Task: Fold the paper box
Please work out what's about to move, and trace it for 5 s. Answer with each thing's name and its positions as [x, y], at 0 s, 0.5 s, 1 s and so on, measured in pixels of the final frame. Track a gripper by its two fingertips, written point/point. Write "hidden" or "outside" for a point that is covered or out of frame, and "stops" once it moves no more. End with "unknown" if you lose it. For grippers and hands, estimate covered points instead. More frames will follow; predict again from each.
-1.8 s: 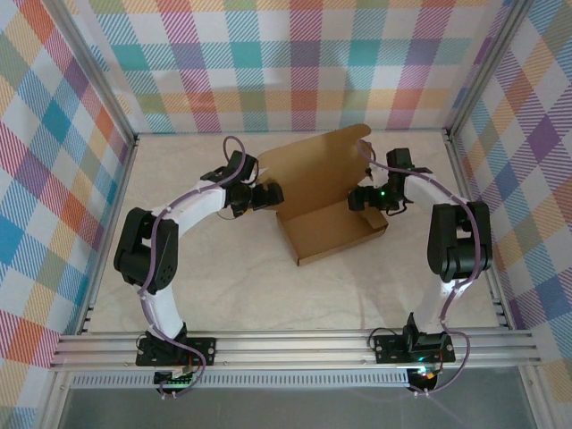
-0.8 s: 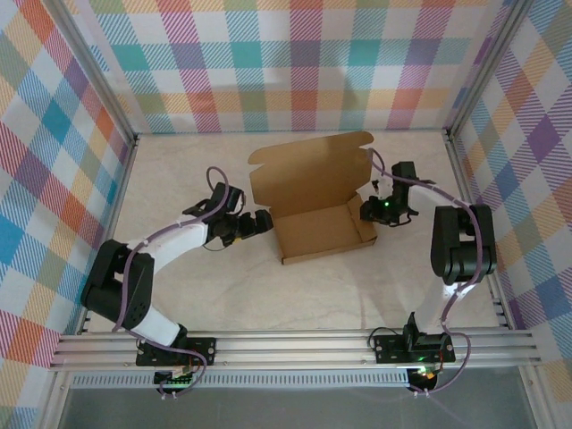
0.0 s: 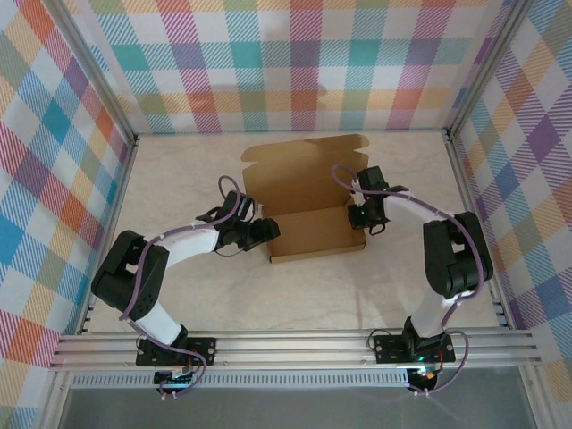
robot's left gripper: [266, 239]/[280, 234] [271, 238]/[279, 236] [272, 237]/[279, 235] [272, 238]/[279, 236] [271, 238]/[278, 236] [271, 239]/[278, 237] [270, 239]/[277, 237] [270, 239]/[278, 237] [270, 239]/[277, 238] [265, 233]/[279, 231] [255, 216]/[277, 213]
robot's right gripper: [358, 221]/[362, 220] [356, 218]/[362, 216] [356, 221]/[361, 219] [359, 218]/[360, 217] [352, 219]/[362, 215] [343, 216]/[357, 211] [354, 212]/[355, 212] [356, 213]/[359, 212] [342, 216]/[365, 209] [348, 214]/[373, 212] [372, 198]/[387, 202]

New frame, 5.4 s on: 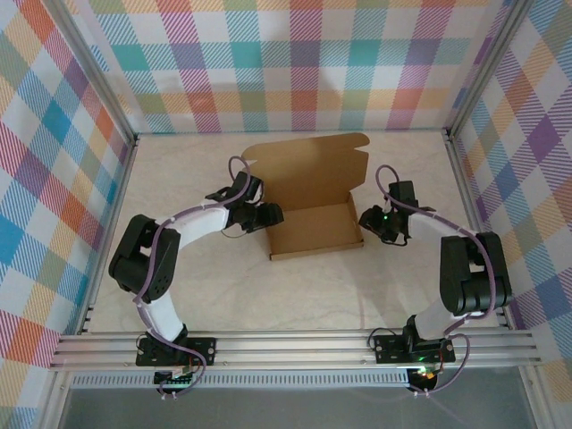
brown cardboard box: [308, 194] [304, 191] [304, 191] [303, 192] [299, 192] [294, 191] [291, 189] [293, 190] [296, 192] [302, 192] [309, 191]
robot's left gripper: [268, 222]/[283, 219] [256, 216]/[276, 214] [220, 171]/[243, 170] [213, 151]/[237, 154] [208, 142]/[234, 148] [213, 160]/[236, 166] [224, 156]/[241, 164] [237, 163]/[243, 170] [240, 171]/[240, 171] [247, 172]/[247, 172] [258, 174]/[258, 174]
robot's right gripper: [364, 223]/[373, 228] [362, 214]/[381, 222] [364, 165]/[384, 158] [358, 158]/[366, 147] [352, 165]/[352, 165] [344, 161]/[344, 161] [345, 163]/[345, 163] [347, 166]/[347, 166] [348, 166]/[348, 166] [354, 159]/[354, 159] [360, 154]/[360, 154]

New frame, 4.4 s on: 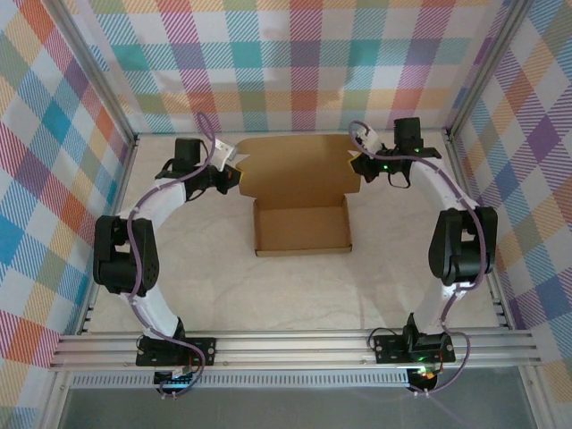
brown cardboard box: [300, 192] [308, 192] [311, 191] [307, 194] [294, 185] [286, 188] [289, 190] [293, 195] [292, 197] [290, 193] [291, 186]
robot's left gripper: [244, 173]/[244, 173] [255, 173]/[255, 173] [259, 173]/[259, 173] [249, 175]/[264, 182] [233, 182]/[245, 195] [221, 175]/[233, 186] [227, 160]/[235, 172] [243, 168]/[245, 174] [246, 176]/[246, 177] [247, 165]/[247, 165] [253, 162]/[253, 162]
robot's right gripper: [352, 163]/[353, 162] [358, 154]/[358, 154] [360, 156]/[361, 156] [355, 159]/[355, 159] [349, 159]/[349, 159] [341, 166]/[342, 166] [348, 167]/[348, 167] [348, 174]/[348, 174] [349, 176]/[349, 176] [343, 169]/[343, 169] [345, 164]/[345, 164]

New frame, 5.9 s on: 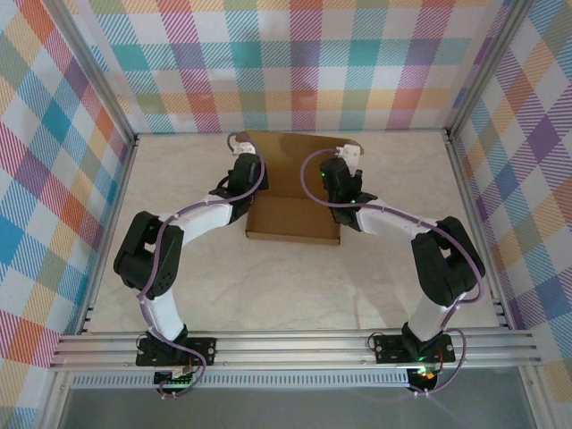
brown cardboard box: [297, 187] [307, 189] [312, 187] [312, 186] [314, 186] [314, 185] [313, 185] [313, 185] [311, 187] stops
robot's left gripper: [257, 166]/[257, 166] [265, 168]/[265, 168] [266, 169]/[267, 169] [266, 168]/[266, 168] [267, 168]/[267, 168] [267, 168]/[267, 168] [267, 168]/[267, 168] [265, 171]/[269, 173] [243, 175]/[256, 181] [248, 167]/[253, 172] [251, 162]/[255, 165]
robot's right gripper: [345, 165]/[349, 166] [358, 164]/[379, 160] [376, 153]/[391, 144] [378, 163]/[383, 158] [370, 163]/[375, 157] [371, 160]/[371, 159] [368, 163]/[369, 161] [368, 164]/[368, 163] stops

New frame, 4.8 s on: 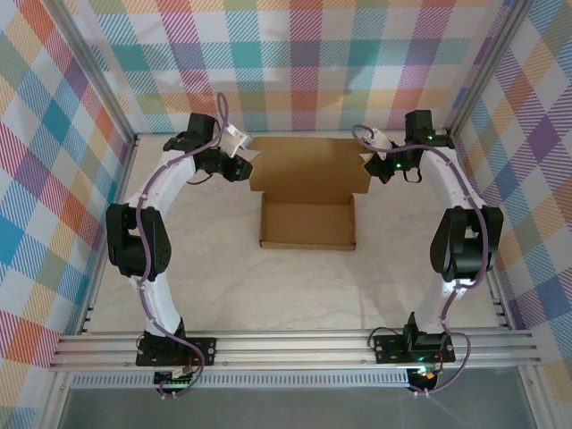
brown cardboard box: [309, 190] [309, 191] [308, 191] [307, 189] [308, 180] [308, 171] [309, 175] [310, 179] [311, 182] [312, 189] [313, 198]
robot's left gripper: [250, 167]/[254, 170] [255, 156]/[258, 159] [259, 162]/[259, 162] [258, 156]/[258, 156] [259, 141]/[259, 141] [266, 145]/[266, 145] [268, 150]/[268, 150] [270, 159]/[270, 159] [268, 157]/[268, 157] [267, 170]/[267, 170] [268, 182]/[268, 182]
robot's right gripper: [367, 167]/[367, 167] [367, 167]/[367, 167] [366, 169]/[366, 169] [361, 165]/[362, 165] [356, 148]/[357, 148] [359, 149]/[359, 149] [358, 157]/[358, 157] [361, 165]/[361, 165] [359, 168]/[359, 168] [357, 173]/[357, 173] [343, 188]/[359, 189]

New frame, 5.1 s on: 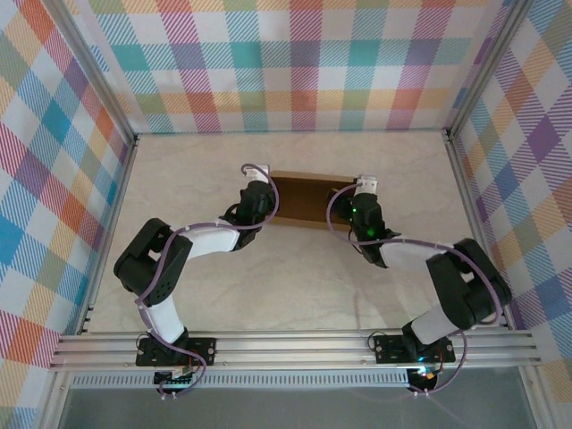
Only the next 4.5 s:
brown cardboard box: [314, 200] [316, 198] [318, 191] [319, 167] [319, 168] [319, 168] [318, 168] [316, 169] [311, 175] [307, 181]
robot's left gripper: [270, 182]/[270, 182] [273, 183]/[273, 183] [273, 189]/[280, 190] [267, 201]/[278, 204] [257, 171]/[280, 177] [244, 165]/[264, 171] [247, 169]/[265, 175] [247, 171]/[265, 177] [239, 161]/[257, 167] [247, 148]/[256, 154]
robot's right gripper: [339, 189]/[363, 192] [356, 199]/[385, 202] [354, 152]/[384, 156] [344, 181]/[369, 183] [373, 158]/[398, 159] [377, 140]/[390, 134] [372, 142]/[380, 135] [370, 144]/[373, 140] [369, 149]/[370, 149] [366, 155]/[366, 155]

